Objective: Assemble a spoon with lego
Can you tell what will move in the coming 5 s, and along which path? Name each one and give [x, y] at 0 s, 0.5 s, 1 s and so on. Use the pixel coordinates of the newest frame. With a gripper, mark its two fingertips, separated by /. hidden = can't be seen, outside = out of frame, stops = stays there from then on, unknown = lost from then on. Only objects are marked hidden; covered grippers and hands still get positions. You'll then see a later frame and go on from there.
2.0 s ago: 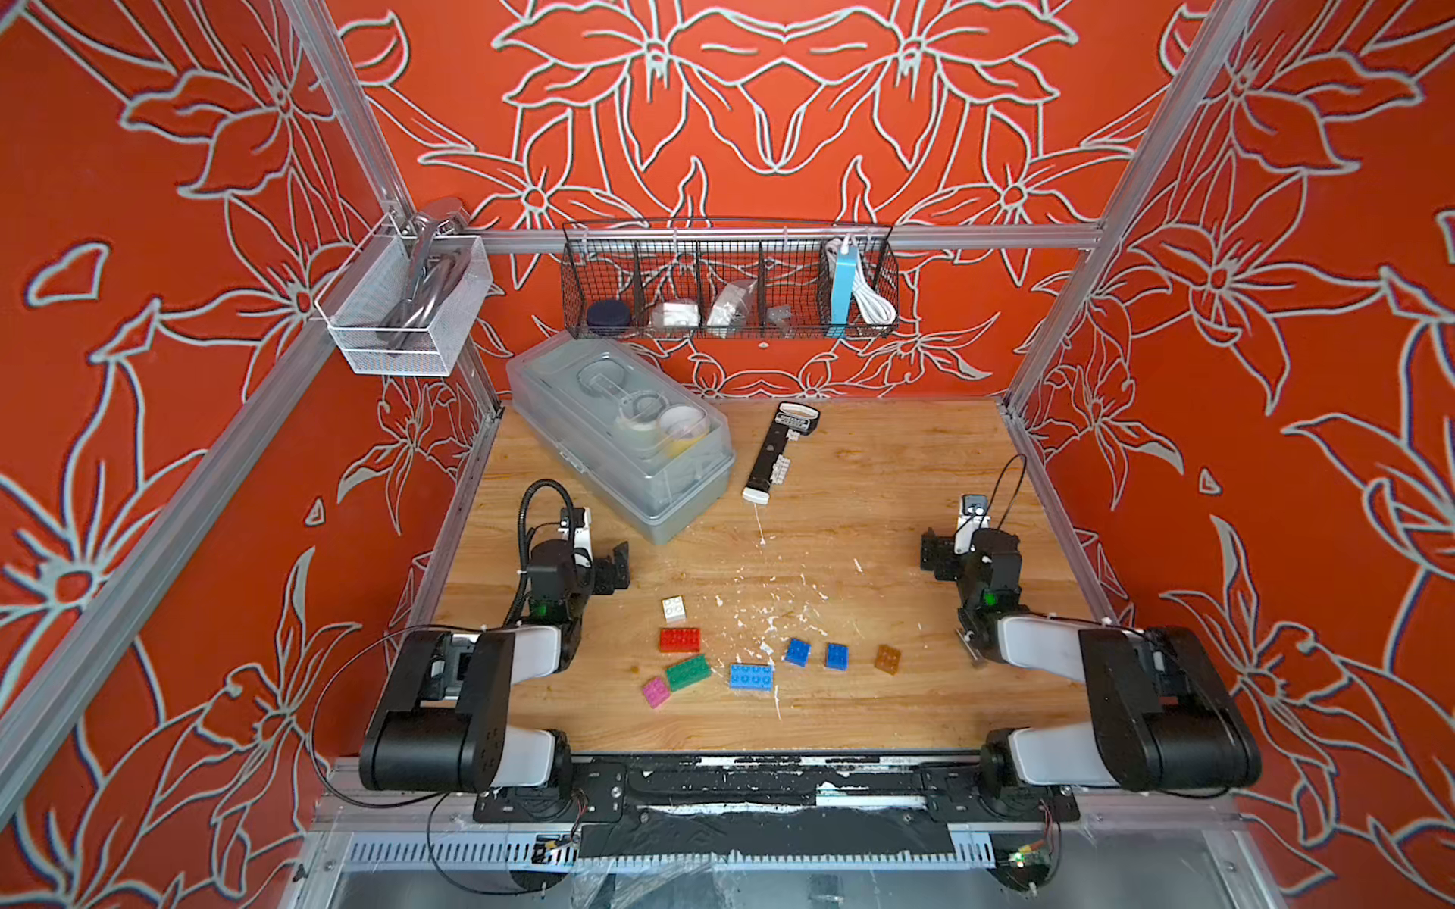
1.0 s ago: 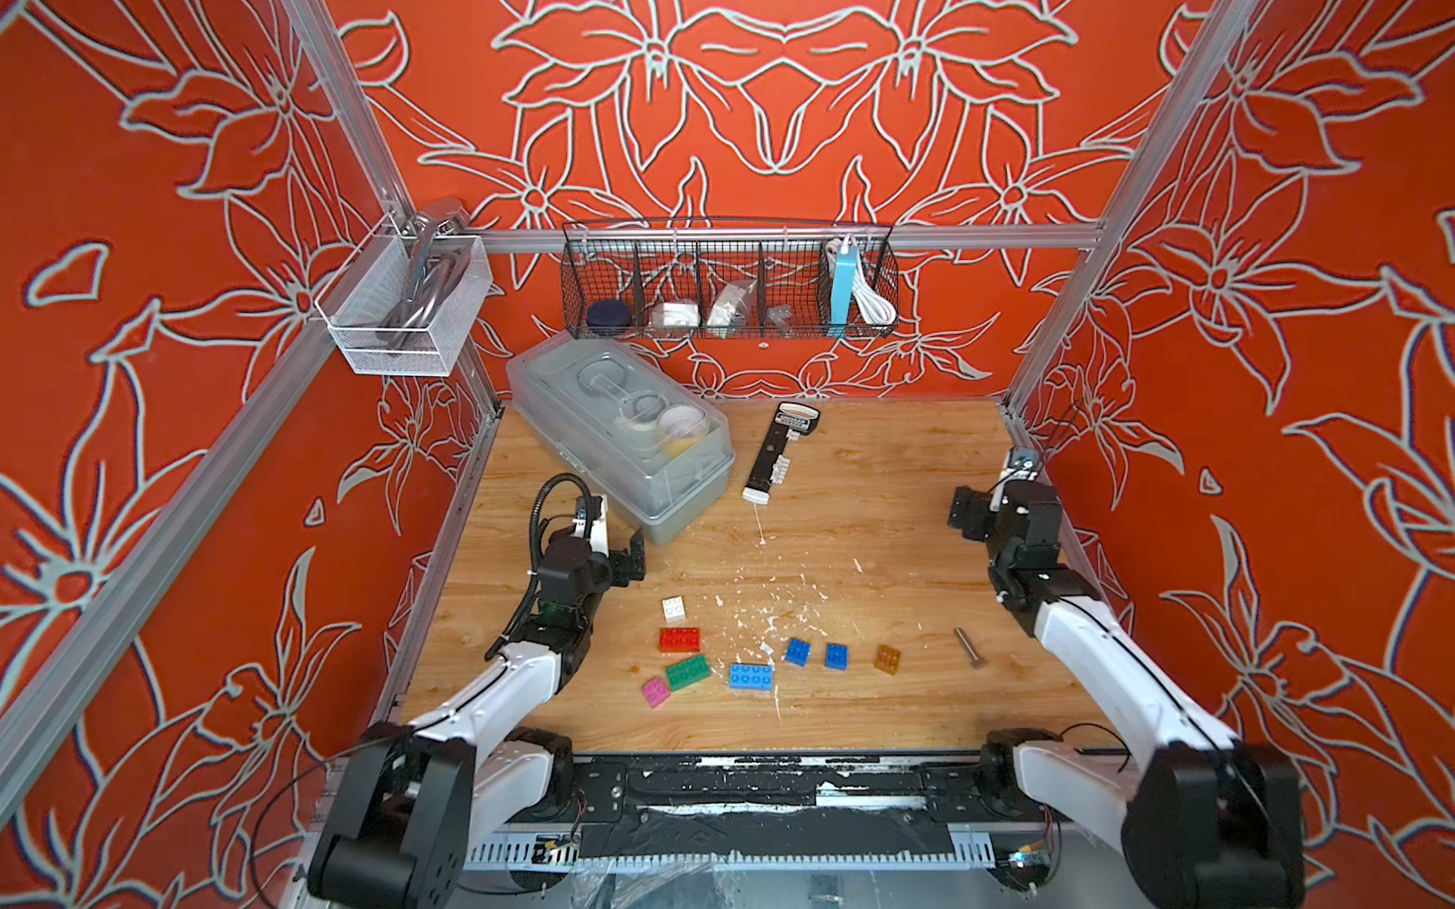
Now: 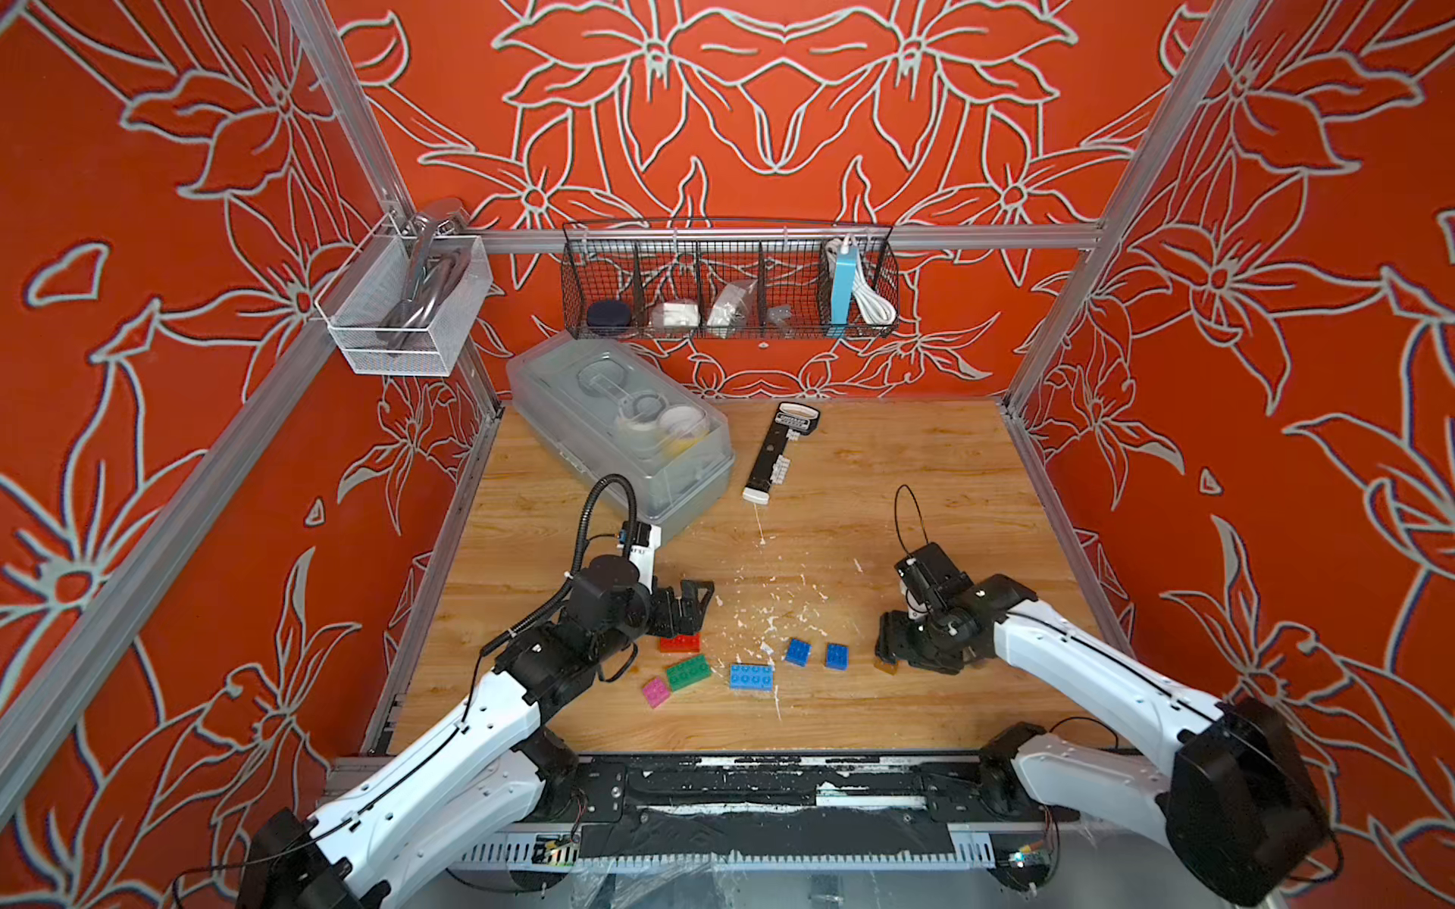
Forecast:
brown square lego brick: [887, 659] [887, 659] [875, 636] [848, 604] [848, 604] hidden hidden hidden [848, 604] stops
dark blue square lego brick: [837, 654] [837, 654] [837, 654] [837, 654] [837, 654] [837, 654] [841, 645] [852, 622] [852, 608] stops
robot's left gripper: [658, 580]/[711, 586] [663, 592]/[715, 597] [665, 595]/[717, 601] [665, 597]/[717, 602] [665, 598]/[716, 603] [665, 599]/[717, 605] [664, 600]/[715, 605] [671, 611]/[721, 622] [701, 621]/[746, 649] stops
robot's right gripper: [878, 650]/[916, 658] [877, 651]/[905, 657] [869, 628]/[887, 632] [841, 597]/[858, 599] [839, 591]/[866, 593] [835, 638]/[864, 640] [828, 651]/[849, 653] [844, 625]/[862, 627] [851, 598]/[869, 599] stops

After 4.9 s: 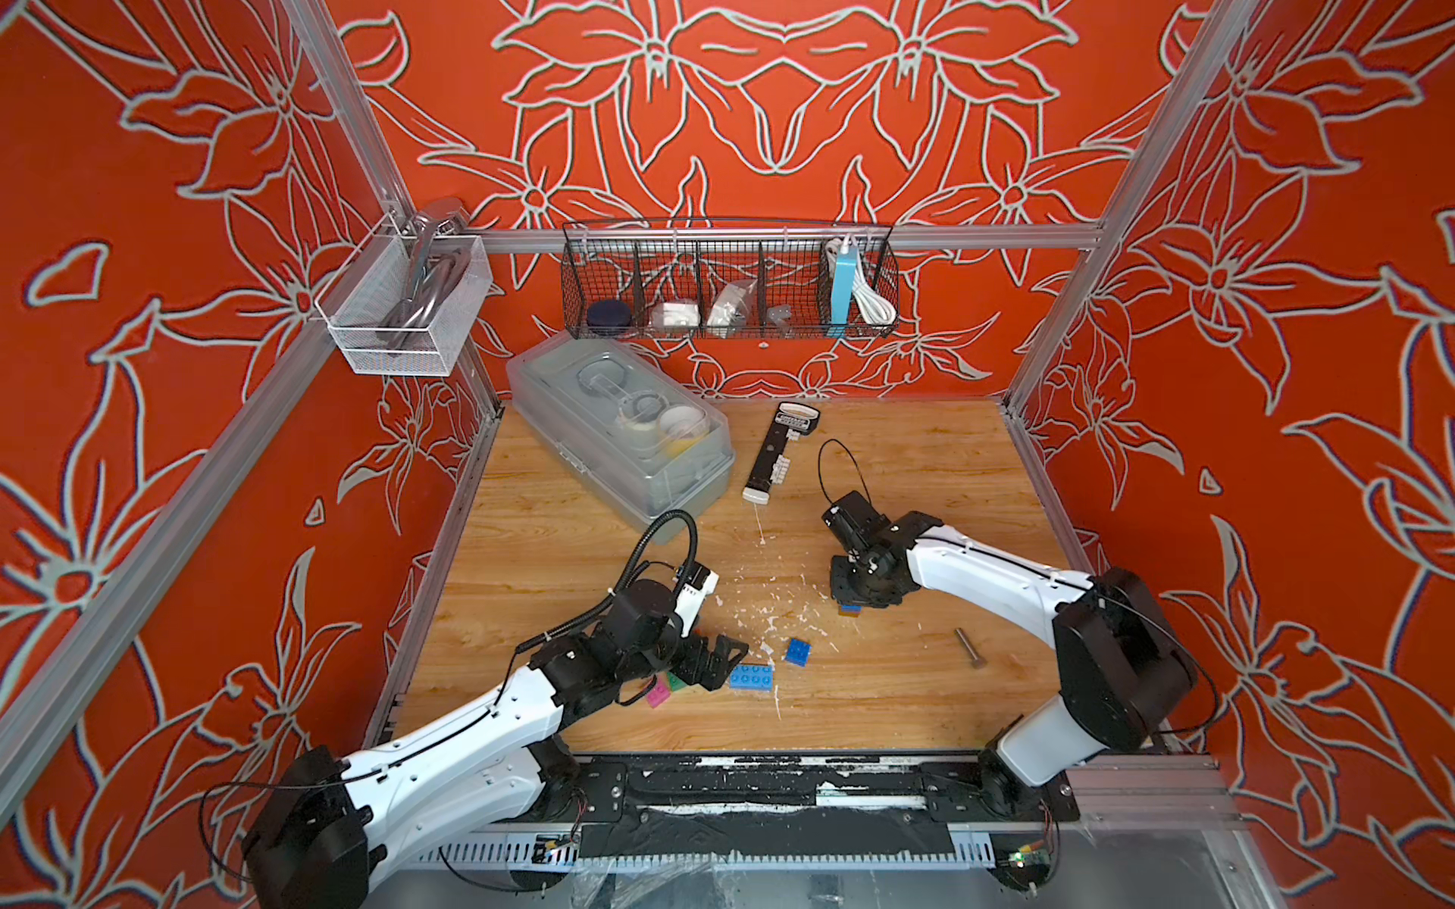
dark blue square lego brick: [798, 650] [798, 650] [798, 650] [798, 650] [799, 650] [803, 652] [806, 652] [807, 652] hidden [852, 586] [850, 591]
robot's right gripper: [843, 594]/[860, 595] [843, 592]/[860, 595] [836, 599]/[863, 602] [831, 588]/[869, 590] [782, 639]/[826, 635] [789, 646]/[822, 642] [798, 652]/[825, 648] [805, 651]/[822, 649] [852, 581]/[870, 580] stops

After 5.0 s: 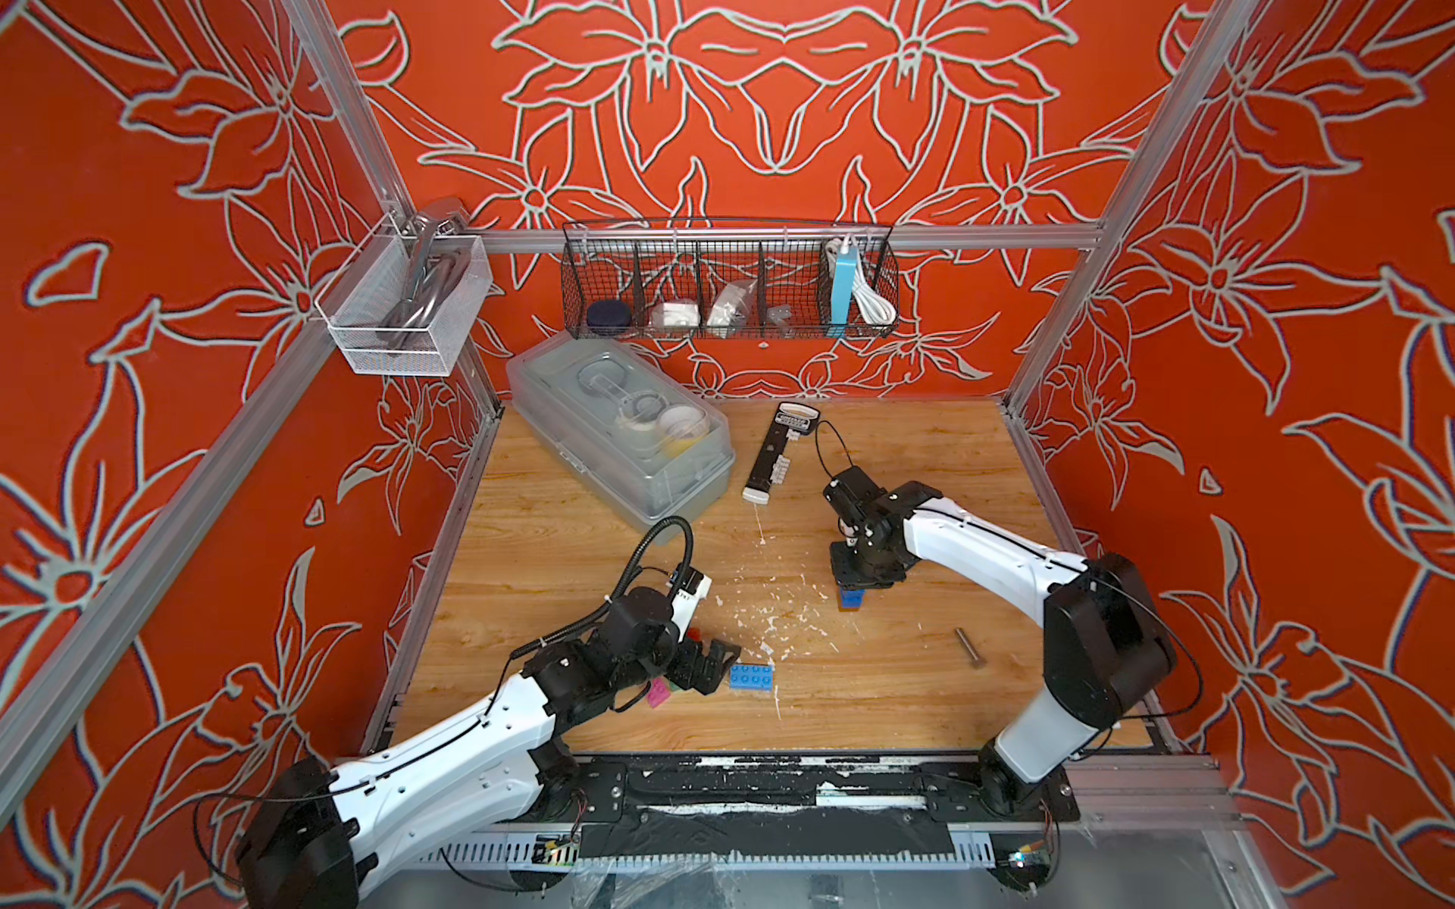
robot's left gripper: [691, 623]/[738, 652] [691, 623]/[738, 652] [691, 623]/[738, 652] [691, 623]/[738, 652] [690, 623]/[738, 651] [653, 613]/[706, 628] [618, 604]/[671, 598] [617, 618]/[669, 612] stops
robot's right gripper: [844, 584]/[862, 583] [843, 584]/[860, 583] [845, 588]/[862, 587] [845, 592]/[862, 591] [843, 594]/[871, 593] [833, 585]/[879, 583] [760, 653]/[808, 645] [724, 670]/[774, 661] [736, 675]/[783, 665] [739, 677]/[785, 668] [757, 678]/[795, 669]

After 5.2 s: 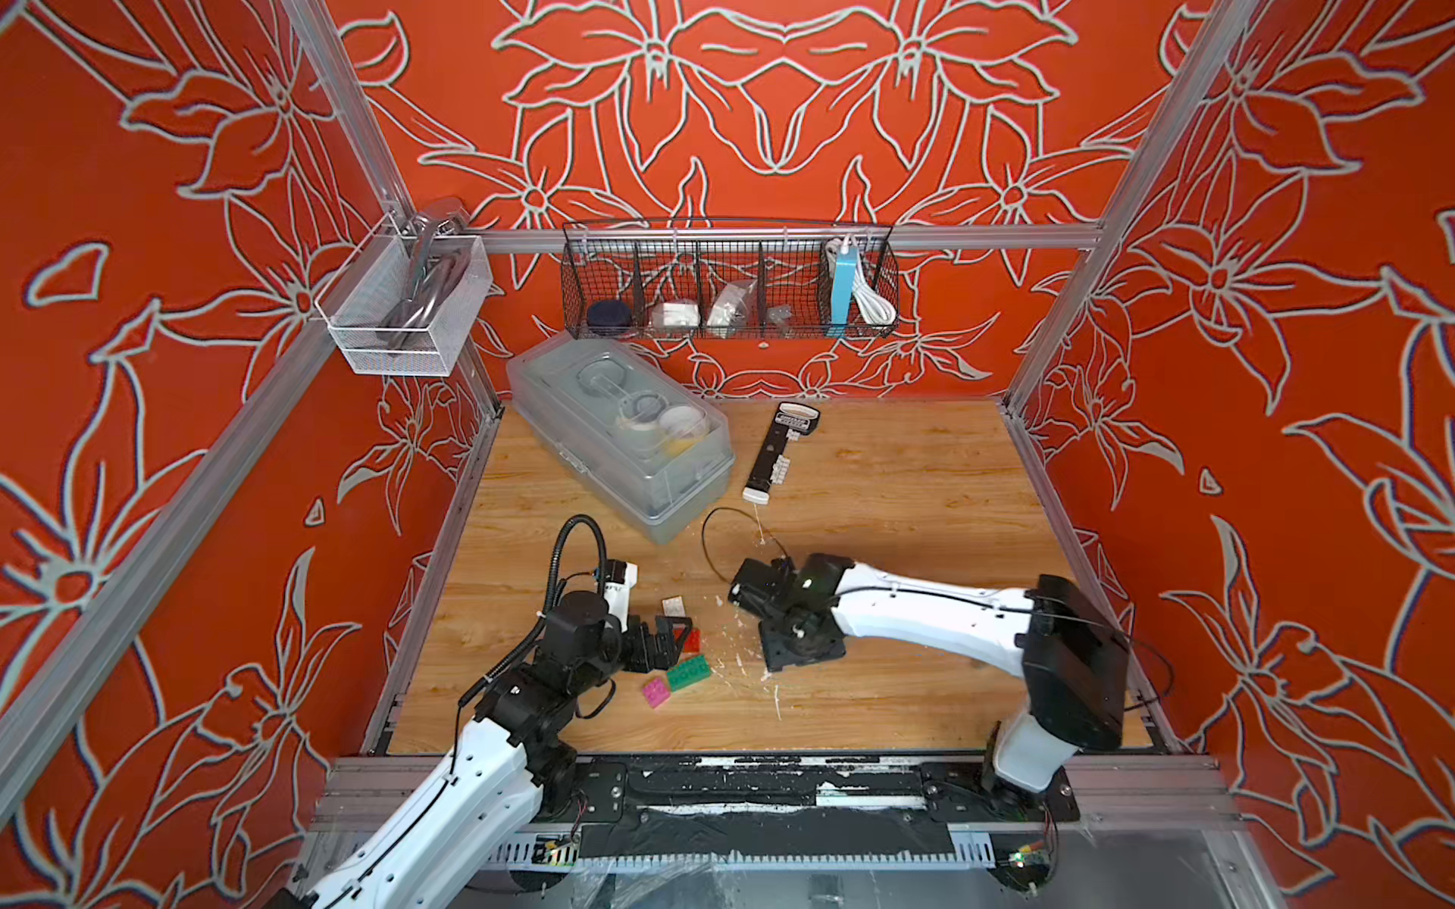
robot's left gripper: [642, 621]/[690, 624] [699, 639]/[739, 670] [699, 635]/[740, 668] [698, 635]/[739, 667] [698, 634]/[740, 666] [697, 634]/[739, 666] [695, 633]/[738, 665] [675, 617]/[724, 635] [630, 677]/[669, 675] [631, 690]/[666, 687] [624, 713]/[661, 710]
robot's right gripper: [778, 654]/[818, 645] [846, 587]/[886, 584] [840, 584]/[878, 580] [835, 583]/[873, 579] [836, 588]/[873, 585] [835, 591]/[872, 587] [833, 590]/[874, 586] [837, 580]/[886, 575] [845, 554]/[893, 548] [849, 540]/[896, 536] [853, 537]/[900, 533]

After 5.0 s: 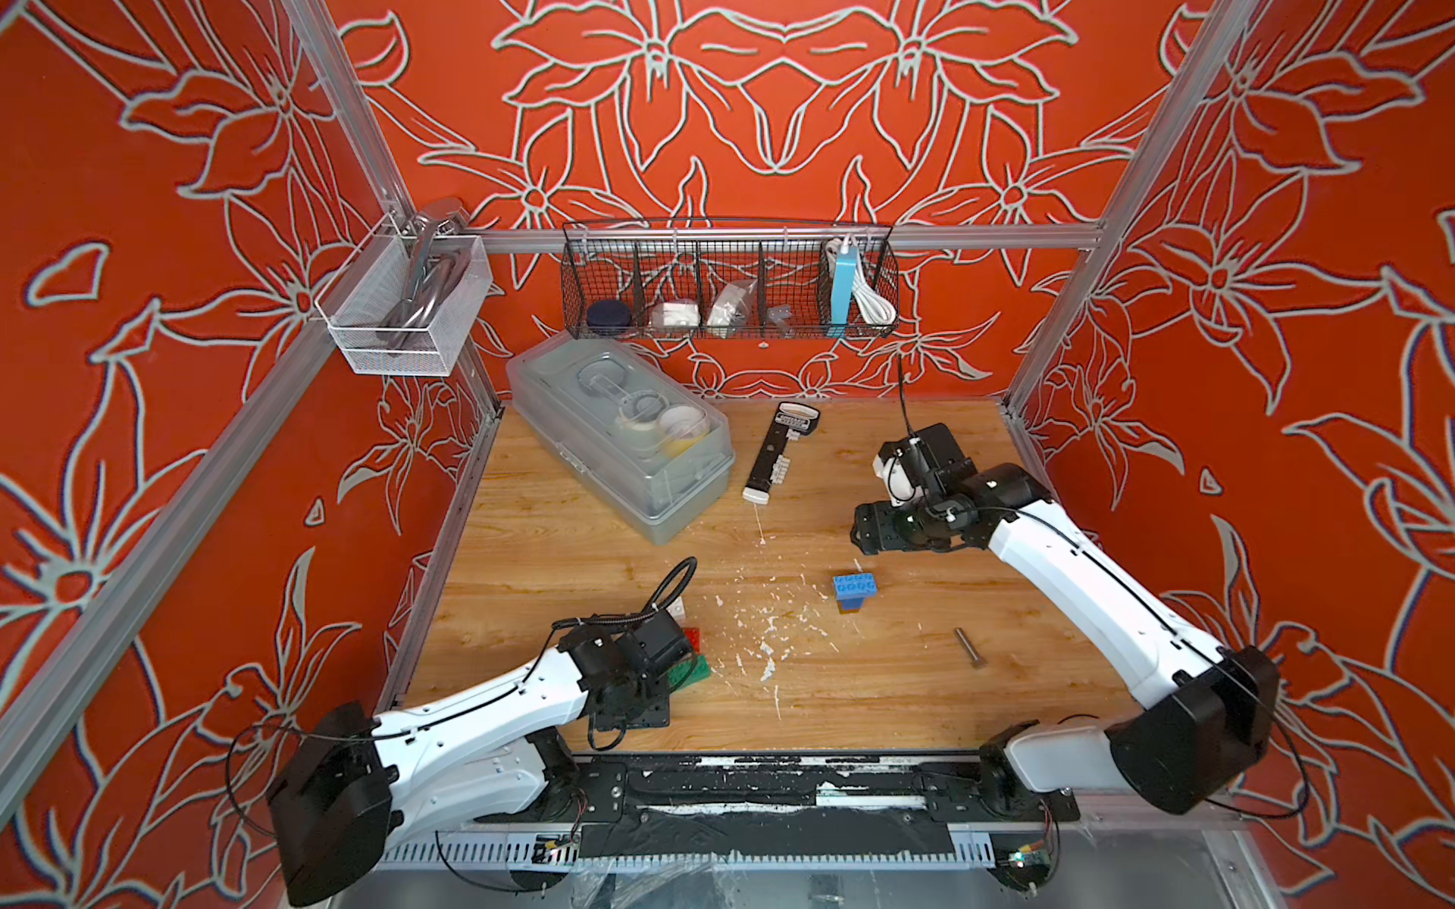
robot's left gripper: [624, 713]/[661, 710] [635, 690]/[671, 689] [640, 692]/[673, 693] [624, 692]/[663, 695] [628, 693]/[657, 693] [631, 693]/[649, 693] [728, 608]/[745, 615] [769, 618]/[791, 637] stops
robot's right gripper: [853, 537]/[900, 533] [864, 532]/[911, 530] [866, 531]/[912, 529] [866, 533]/[912, 532] [868, 533]/[913, 532] [871, 536]/[915, 534] [877, 558]/[918, 565] [888, 555]/[927, 566] stops

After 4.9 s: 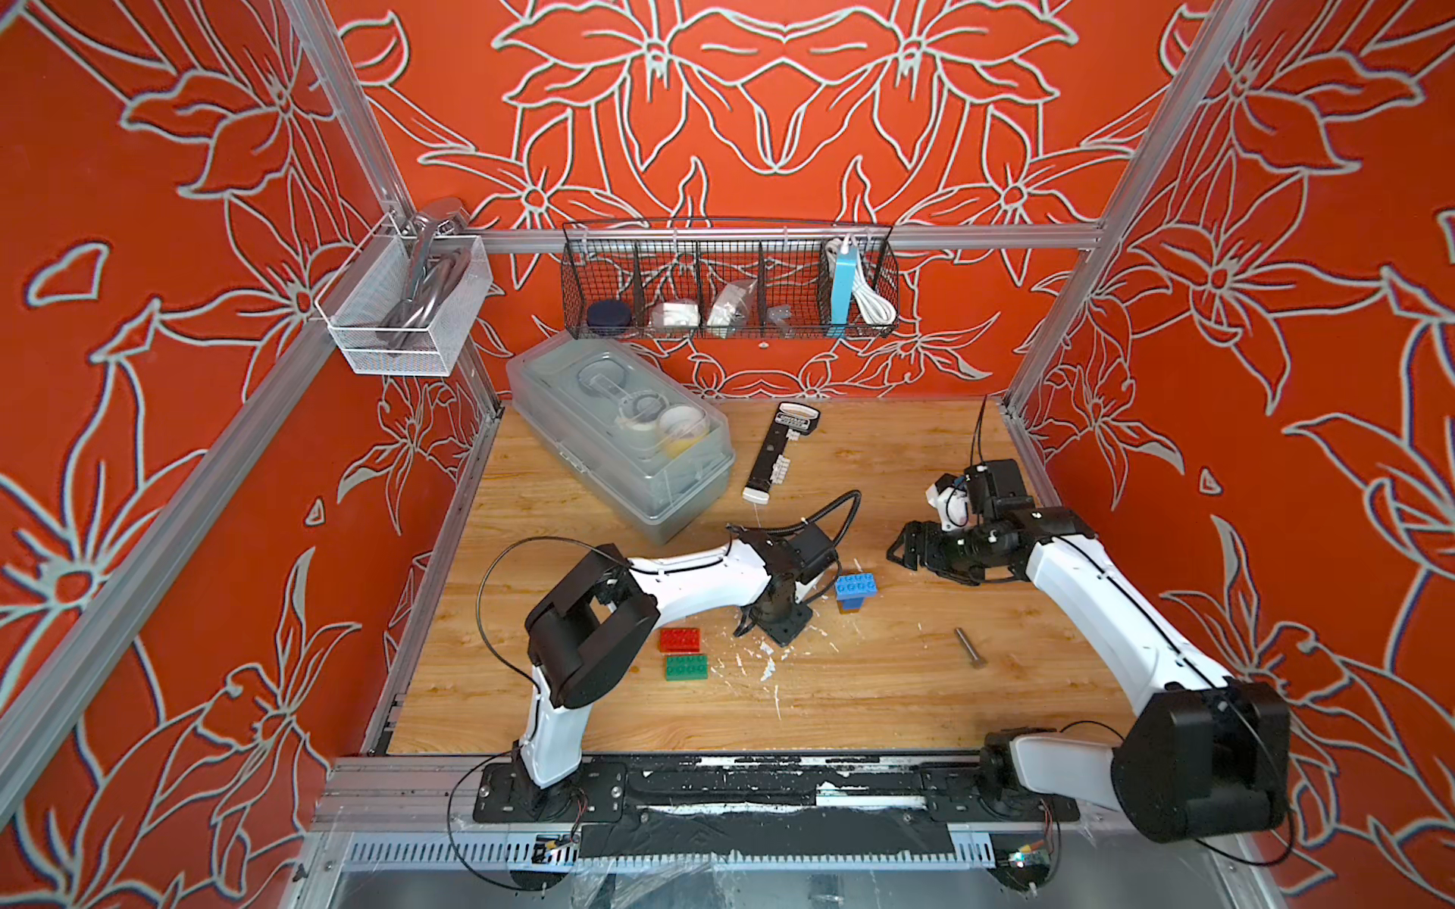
robot's left gripper: [769, 616]/[789, 633] [772, 619]/[785, 632] [781, 590]/[793, 603] [816, 559]/[822, 575] [836, 566]/[841, 583] stops
robot's right gripper: [889, 554]/[928, 565] [885, 558]/[922, 570] [867, 568]/[895, 585] [859, 583]/[880, 602] [859, 574]/[874, 592] [856, 574]/[867, 591] stops

